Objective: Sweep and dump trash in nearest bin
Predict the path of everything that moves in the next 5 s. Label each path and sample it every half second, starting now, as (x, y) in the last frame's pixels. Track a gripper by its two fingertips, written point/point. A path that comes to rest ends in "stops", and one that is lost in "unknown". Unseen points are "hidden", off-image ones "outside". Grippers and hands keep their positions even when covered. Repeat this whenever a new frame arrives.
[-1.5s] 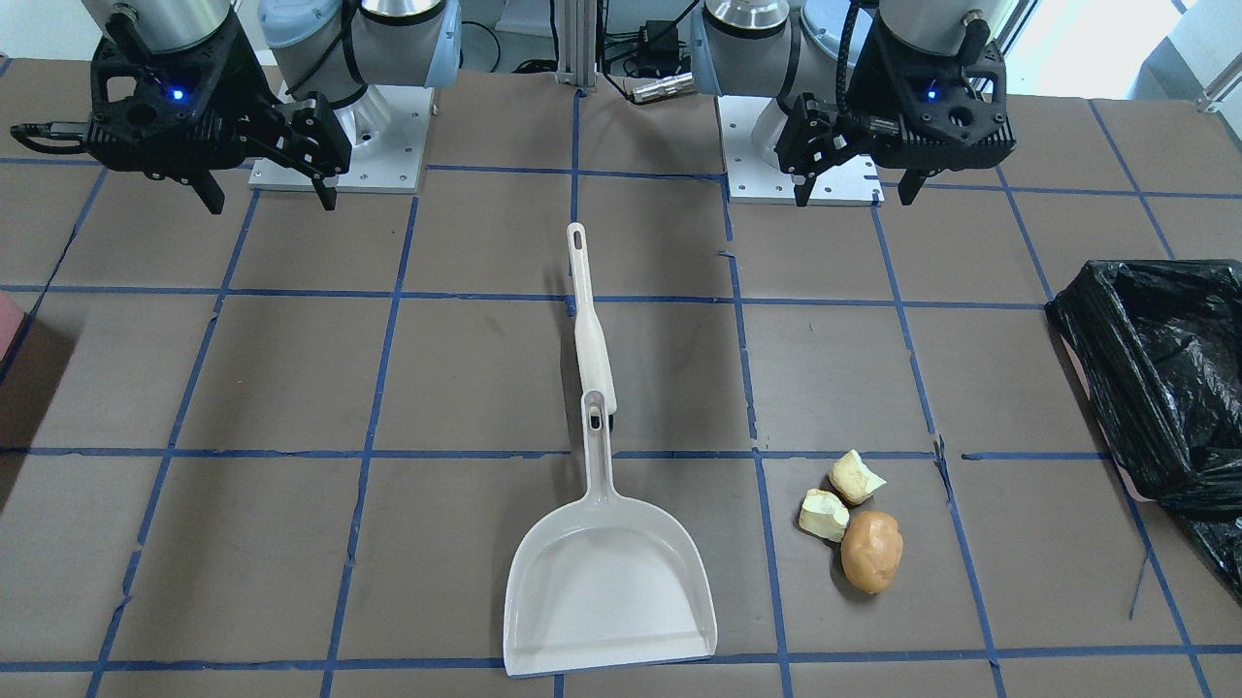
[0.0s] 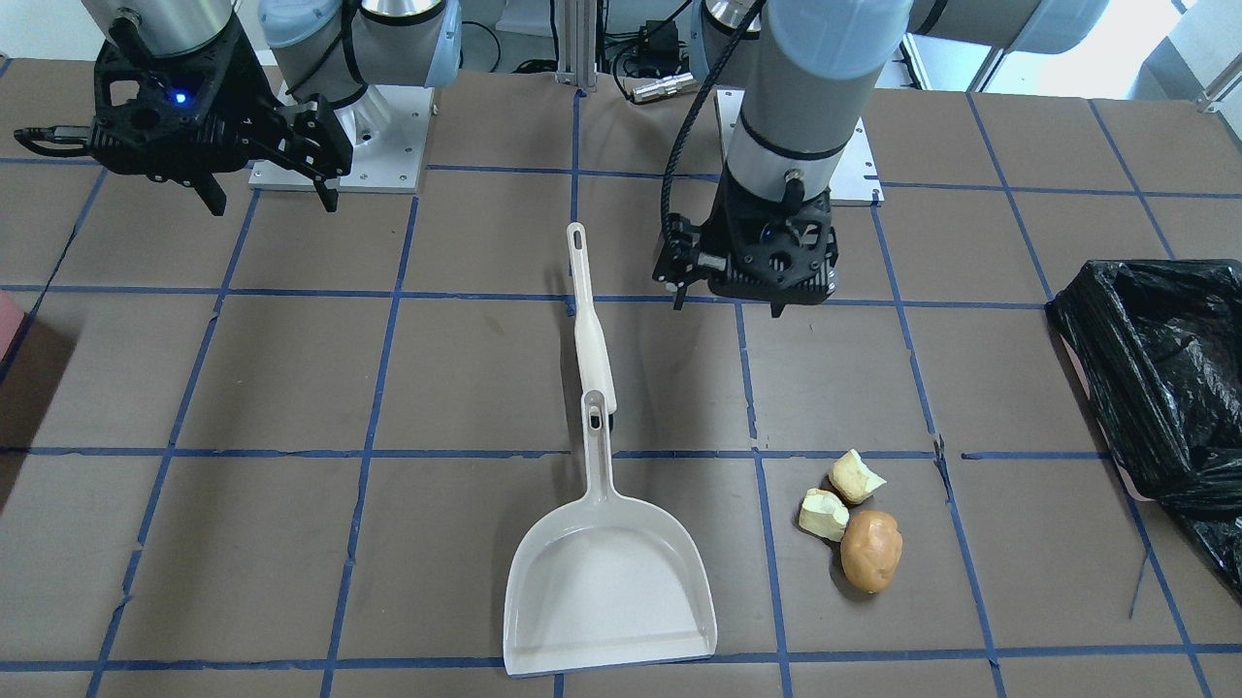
white dustpan: (607, 568) (607, 568) (607, 568) (607, 568) (604, 574) (596, 586) (588, 599) (677, 596) (767, 575) (857, 540) (943, 507)
robot's left gripper: (771, 309)/(683, 301) (682, 406)/(601, 402) (641, 421)/(567, 417) (632, 425)/(564, 422) (619, 429)/(574, 427) (601, 430)/(576, 429) (613, 445)/(585, 441) (712, 457)/(684, 450) (828, 441)/(800, 429) (958, 421)/(931, 403) (1067, 406)/(1043, 384)

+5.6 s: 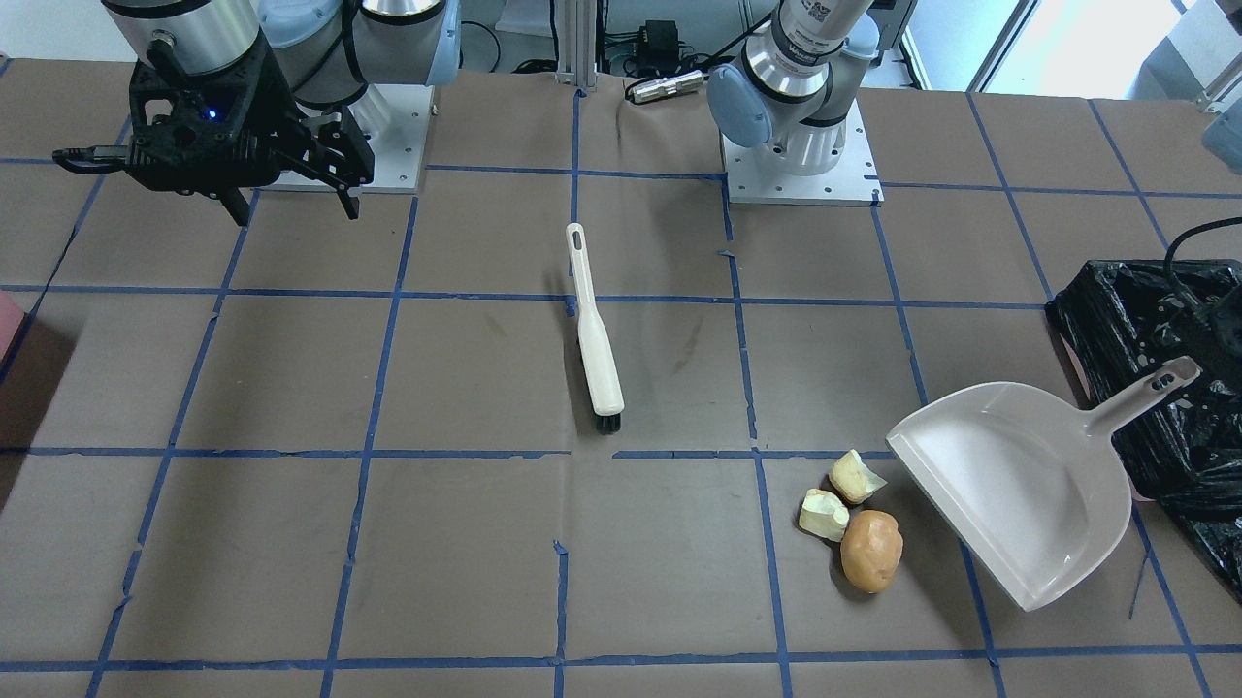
white dustpan: (1023, 479) (1021, 488) (1020, 496) (1008, 497) (987, 490) (967, 484) (953, 482) (945, 484) (937, 487) stops
robot's left gripper: (1146, 406)/(1125, 383) (1143, 422)/(1125, 400) (1142, 422)/(1124, 401) (1128, 430)/(1111, 409) (1112, 430)/(1097, 407) (1102, 439)/(1089, 416) (1082, 446)/(1069, 423) (1075, 451)/(1063, 428) (1069, 453)/(1057, 429) stops

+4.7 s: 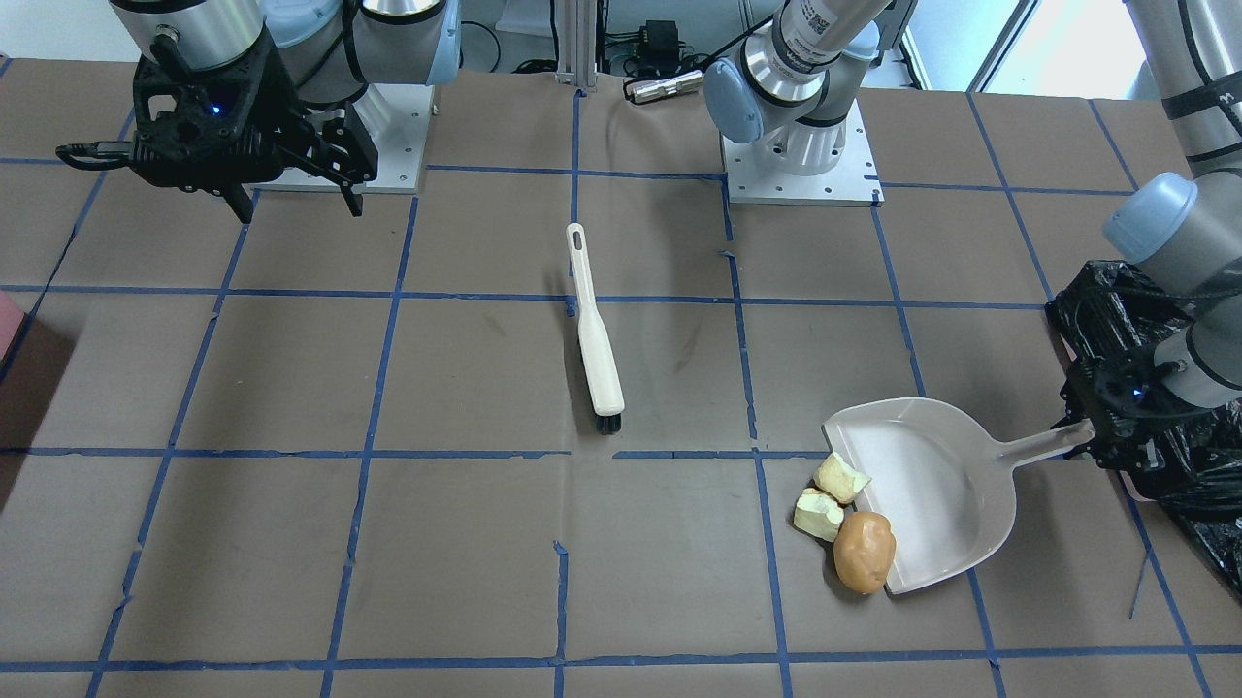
robot's right gripper: (355, 211)/(253, 216) (355, 212)/(254, 217) (355, 212)/(254, 218) (356, 212)/(254, 218) (360, 212)/(260, 218) (506, 200)/(420, 210) (597, 202)/(526, 211) (611, 251)/(549, 259) (605, 262)/(557, 269) (586, 268)/(568, 271) (584, 268)/(567, 271)

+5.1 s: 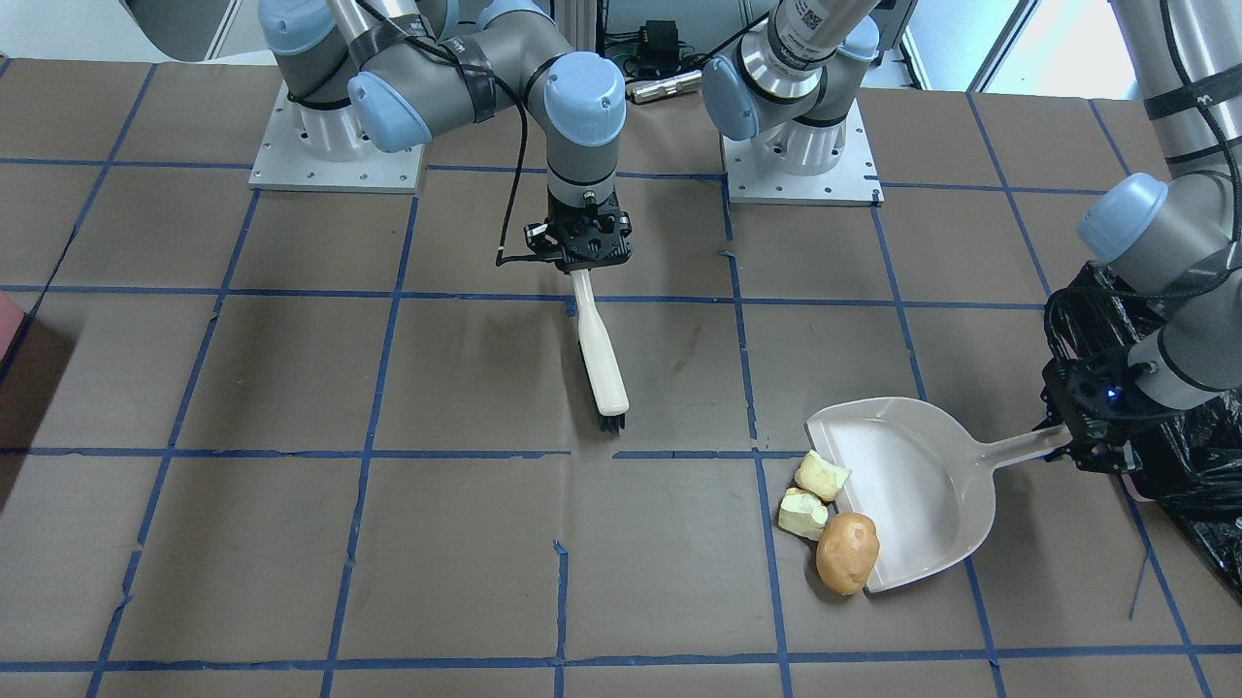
white brush with black bristles: (596, 335) (597, 357) (601, 379) (648, 421) (696, 457) (749, 462) (803, 468) (863, 448) (900, 408) (869, 404) (838, 402)
brown potato: (846, 551) (846, 551) (846, 551) (846, 551) (850, 550) (876, 546) (901, 541) (932, 518) (949, 485) (919, 491) (899, 494)
pale yellow food chunk: (821, 475) (821, 475) (821, 475) (821, 475) (822, 473) (831, 462) (839, 451) (852, 434) (861, 421) (848, 428) (844, 428)
pale yellow food chunk: (801, 512) (801, 512) (801, 512) (801, 512) (806, 511) (833, 504) (860, 498) (885, 475) (897, 443) (887, 441) (881, 440)
robot's right gripper: (584, 269)/(567, 271) (595, 278)/(576, 280) (629, 299)/(610, 296) (703, 336)/(683, 328) (741, 378)/(721, 370) (779, 413)/(760, 406) (792, 401)/(773, 400) (818, 364)/(801, 370) (852, 328)/(835, 335) (818, 319)/(801, 325) (798, 312)/(780, 318)

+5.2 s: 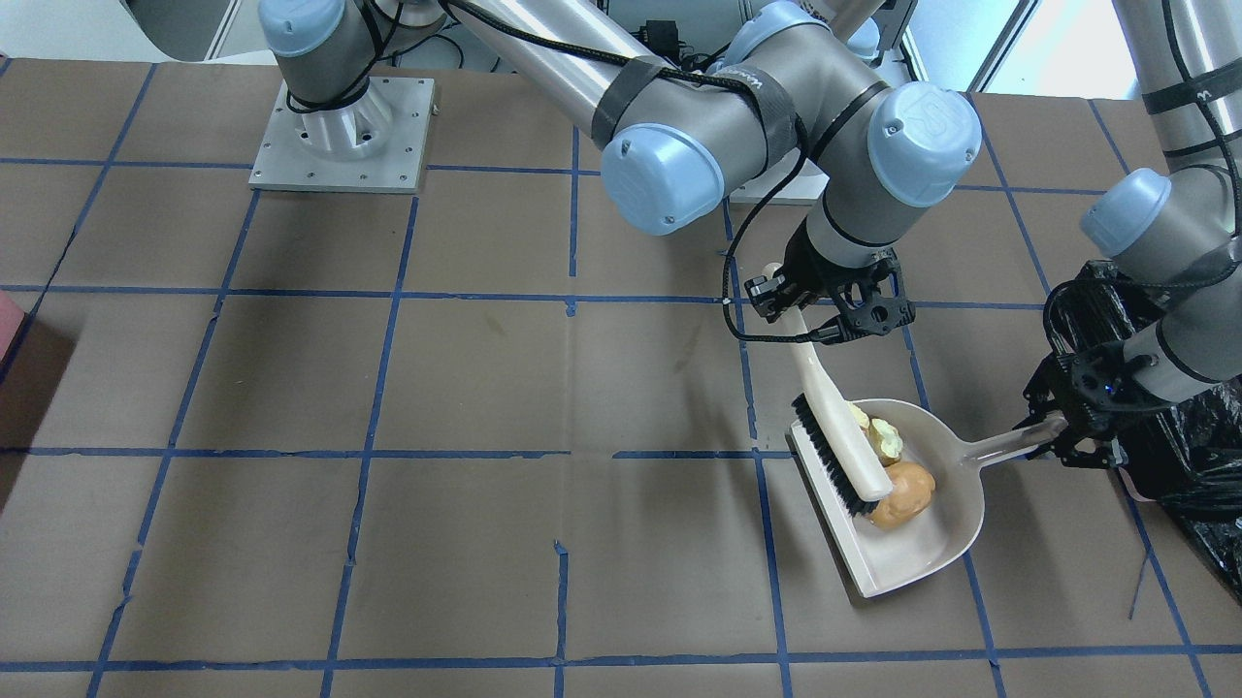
white dustpan: (898, 489) (972, 469) (1074, 441) (1167, 404) (1227, 348) (1233, 332) (1238, 315) stops
white brush with black bristles: (825, 403) (678, 386) (505, 359) (372, 337) (359, 330) (360, 331) (361, 331) (362, 332) (363, 334) (367, 355) (370, 375)
brown potato: (898, 494) (976, 469) (1082, 436) (1179, 396) (1240, 347) hidden hidden hidden (1208, 394) (1189, 399) (1169, 404)
pale yellow food chunk: (848, 423) (913, 410) (1001, 392) (1092, 366) (1172, 323) (1186, 308) (1199, 294) (1209, 304) (1217, 323) (1219, 314) (1220, 304)
pale yellow food chunk: (881, 440) (944, 427) (1034, 405) (1125, 376) (1207, 328) (1217, 307) (1227, 286) (1232, 287) stops
robot's left gripper: (1024, 453)/(1012, 431) (1040, 446)/(1025, 424) (1107, 404)/(1086, 384) (1217, 318)/(1191, 302) outside outside outside outside outside outside outside
robot's right gripper: (786, 312)/(766, 317) (681, 293)/(659, 294) (502, 265)/(479, 263) (400, 242)/(379, 241) (387, 241)/(366, 241) (385, 241)/(364, 241) (385, 243)/(365, 242) (386, 245)/(365, 245) (388, 250)/(368, 250) (393, 286)/(373, 286) (394, 294)/(374, 293)

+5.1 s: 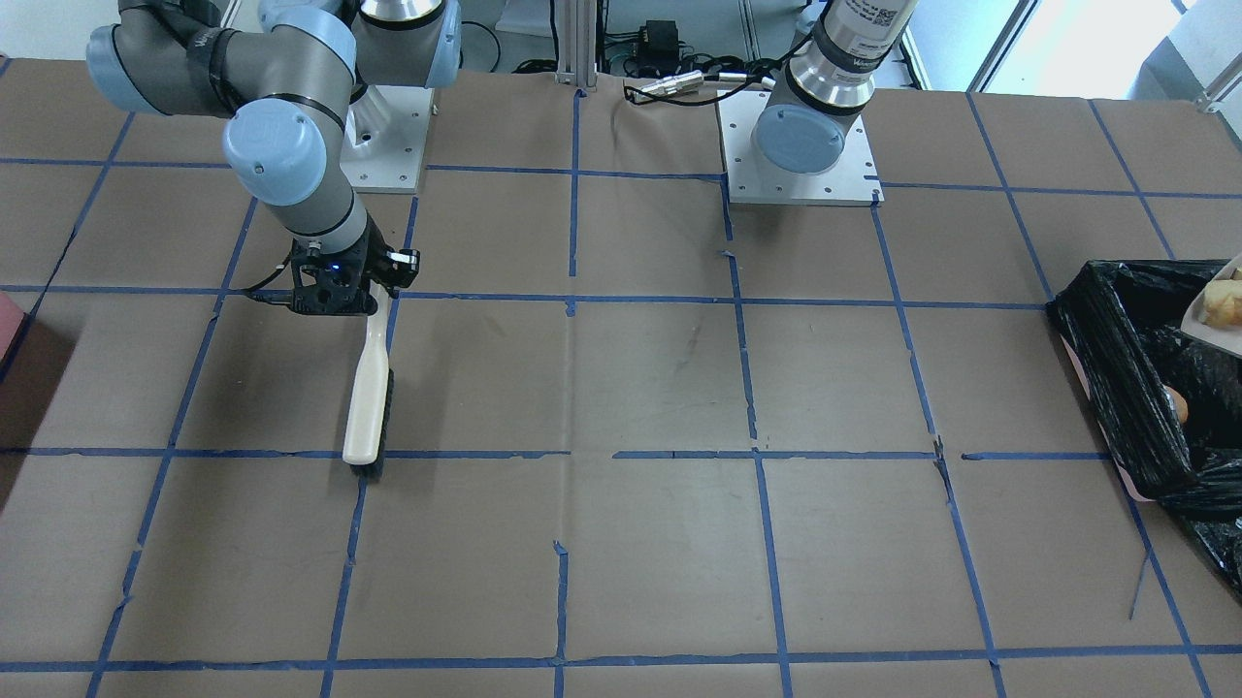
white dustpan: (1236, 310) (1237, 303) (1237, 296) (1238, 289) (1239, 291) (1239, 290) (1238, 285) (1236, 284) (1235, 283) (1217, 326) (1183, 413)
pale yellow food chunk: (1221, 302) (1221, 297) (1221, 292) (1221, 287) (1173, 305) (1141, 318) stops
robot's right gripper: (394, 294)/(375, 294) (395, 295)/(376, 295) (408, 294)/(362, 293) (411, 298)/(345, 296) (383, 304)/(306, 302) (341, 272)/(244, 270) (325, 235)/(220, 232) (331, 222)/(226, 220) stops

